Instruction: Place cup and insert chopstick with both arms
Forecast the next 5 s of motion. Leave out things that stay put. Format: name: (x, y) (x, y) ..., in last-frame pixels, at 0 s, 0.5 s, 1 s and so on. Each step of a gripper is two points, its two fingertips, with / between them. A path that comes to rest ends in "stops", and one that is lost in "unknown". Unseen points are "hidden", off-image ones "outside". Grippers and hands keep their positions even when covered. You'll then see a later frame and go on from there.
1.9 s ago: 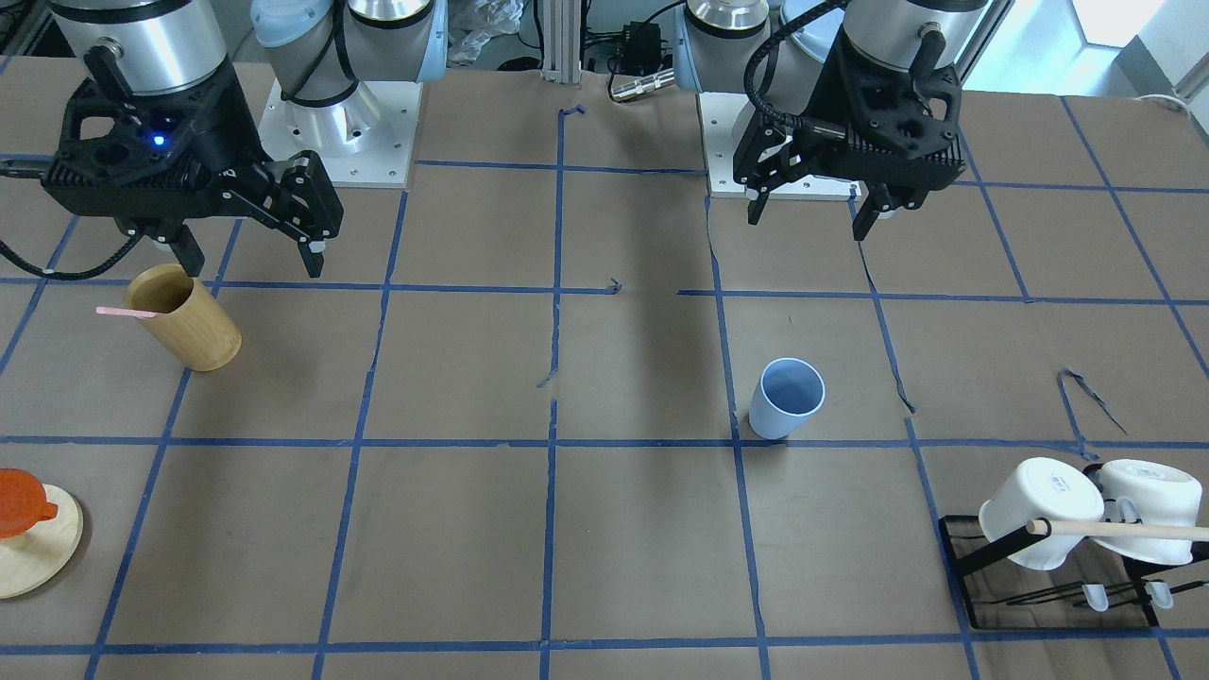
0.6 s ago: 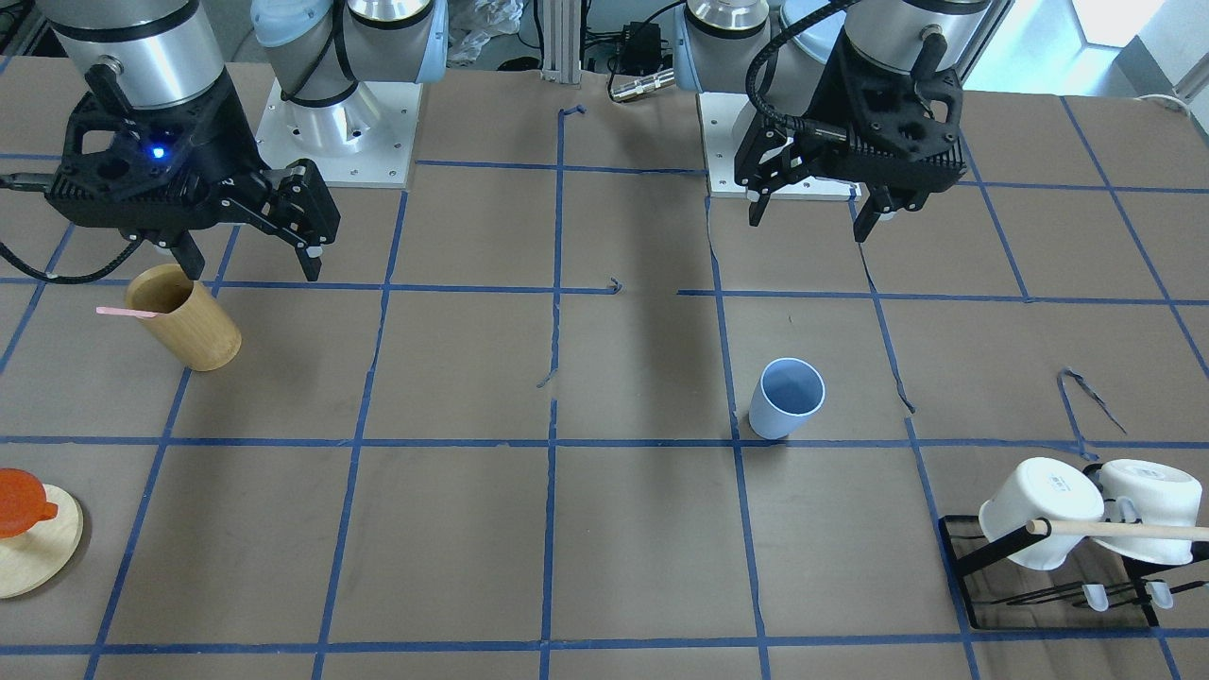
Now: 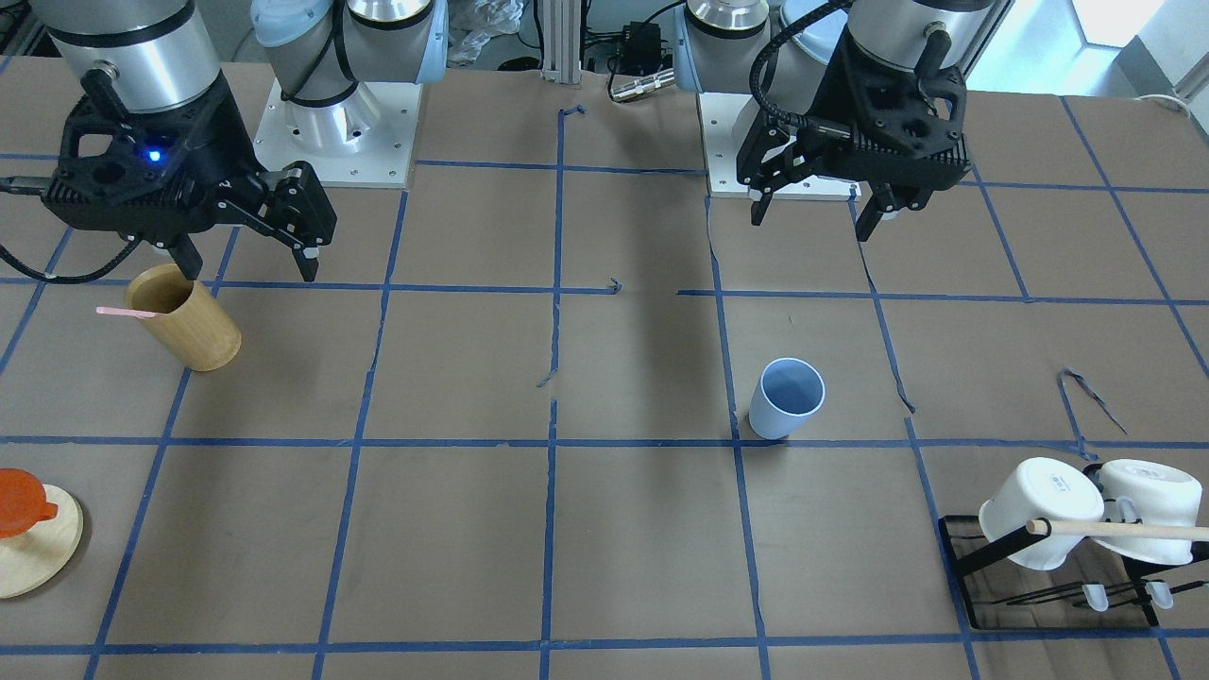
light blue cup: (786, 399) (786, 399) (786, 399) (786, 399) (786, 399) (783, 410) (725, 410) (645, 404) (566, 399) stops
robot's left gripper: (853, 236)/(758, 222) (849, 253)/(757, 240) (812, 349)/(733, 336) (797, 378)/(726, 364) (785, 398)/(734, 387) (760, 404)/(756, 403) (697, 419)/(693, 419) (571, 392)/(567, 391) (535, 387)/(531, 386) (552, 392)/(515, 377) (652, 337)/(571, 313)
robot's right gripper: (307, 274)/(201, 272) (308, 275)/(202, 273) (307, 276)/(201, 274) (306, 276)/(200, 274) (301, 277)/(198, 273) (220, 286)/(124, 276) (178, 289)/(87, 278) (154, 299)/(68, 291) (156, 319)/(70, 319) (156, 327)/(74, 329) (155, 324)/(84, 327)

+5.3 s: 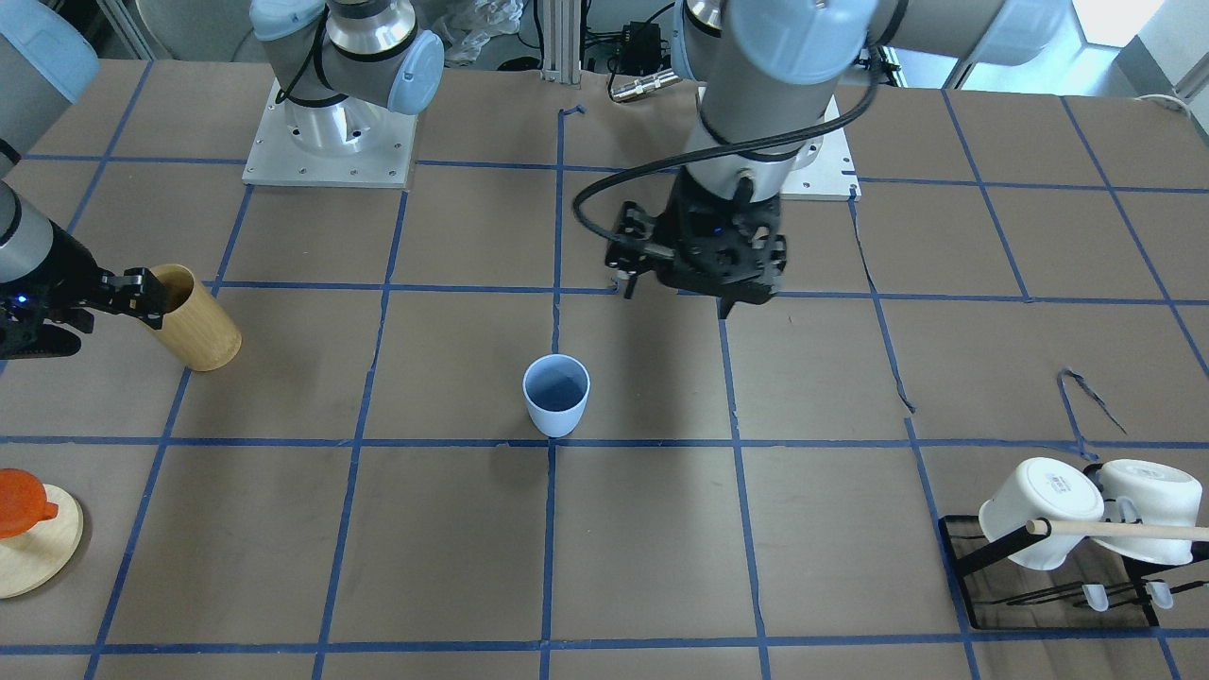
pink chopstick: hidden hidden hidden hidden hidden (94, 244) (239, 269) (384, 294) (502, 318) (524, 337) (542, 356)
robot's left gripper: (757, 297)/(668, 283) (834, 250)/(742, 245) (838, 243)/(747, 238) stops
robot's right gripper: (156, 320)/(92, 323) (154, 318)/(98, 321) (149, 320)/(117, 322) (149, 313)/(132, 314) (136, 301)/(128, 302) (79, 248)/(69, 249) (203, 224)/(192, 226) (431, 268)/(420, 269) (531, 307)/(521, 307) (539, 325)/(530, 325) (540, 329)/(531, 329)

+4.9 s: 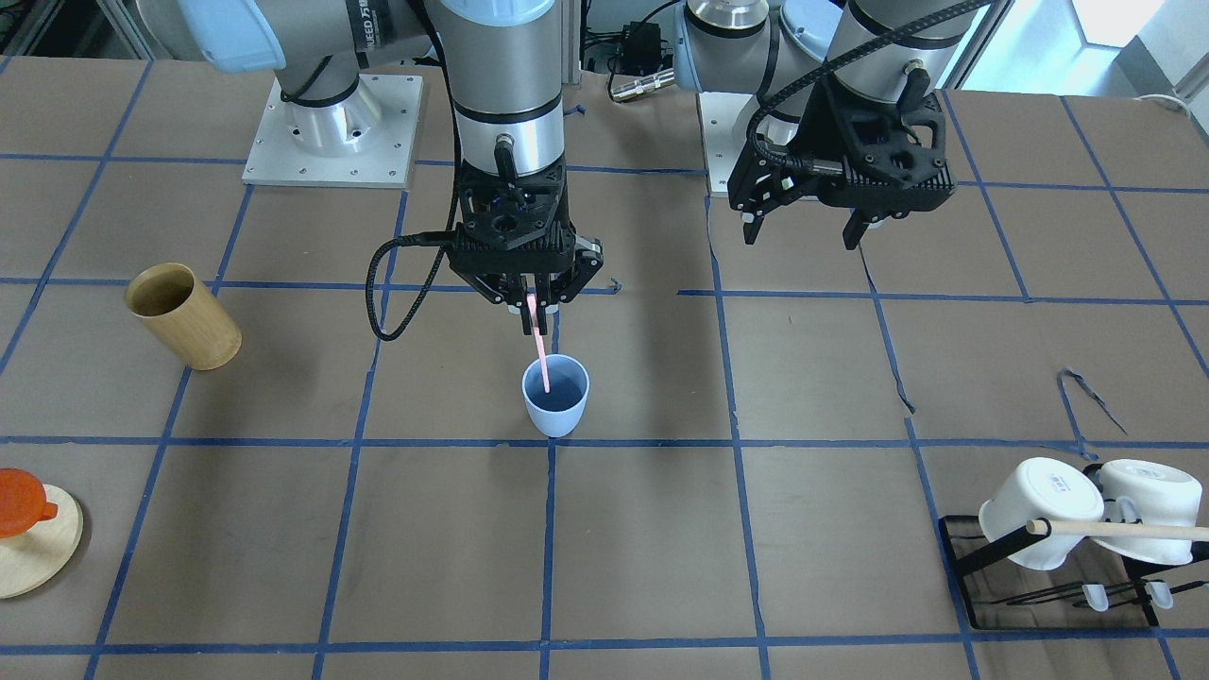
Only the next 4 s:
pink chopstick: (540, 351) (546, 368) (556, 388) (571, 406) stops
robot's right gripper: (539, 326)/(530, 326) (544, 332)/(535, 332) (569, 332)/(515, 334) (536, 343)/(437, 345) (401, 309)/(300, 311) (384, 275)/(286, 275) stops

